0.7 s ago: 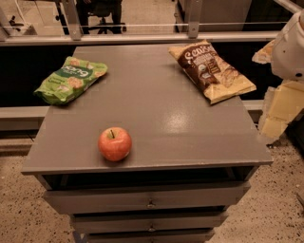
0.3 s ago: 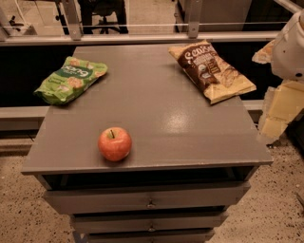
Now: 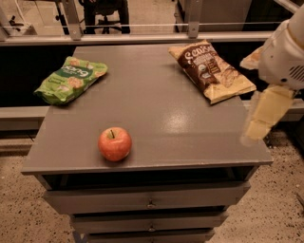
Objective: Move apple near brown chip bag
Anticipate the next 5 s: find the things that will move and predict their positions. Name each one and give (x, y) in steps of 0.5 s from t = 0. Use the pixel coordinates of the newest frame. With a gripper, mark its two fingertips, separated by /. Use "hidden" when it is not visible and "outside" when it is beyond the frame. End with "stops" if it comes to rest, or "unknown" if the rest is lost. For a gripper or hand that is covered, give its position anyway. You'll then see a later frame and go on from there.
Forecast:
red apple: (115, 144) (115, 144) (115, 144) (115, 144) (115, 144) (115, 145) (114, 146) (131, 133) (147, 120) (164, 110) (192, 99)
robot gripper: (246, 142)/(242, 64) (182, 151)/(188, 83) (138, 159)/(150, 94) (112, 167)/(128, 101) (101, 177)/(118, 109) (99, 168)/(113, 118) (98, 159)/(108, 127) (115, 145)/(124, 114) (132, 130)/(140, 101) (148, 119)/(157, 91) (176, 107)/(188, 80)

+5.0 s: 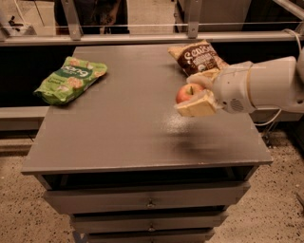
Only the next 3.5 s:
red apple: (192, 99) (217, 94) (231, 95) (232, 98) (230, 100) stops
robot gripper: (176, 107)/(188, 80) (202, 101)/(214, 75) (215, 101)/(228, 77) (216, 102)/(228, 80) (214, 104)/(227, 83) (215, 108)/(231, 82) (221, 112)/(250, 73) (226, 114)/(262, 67)

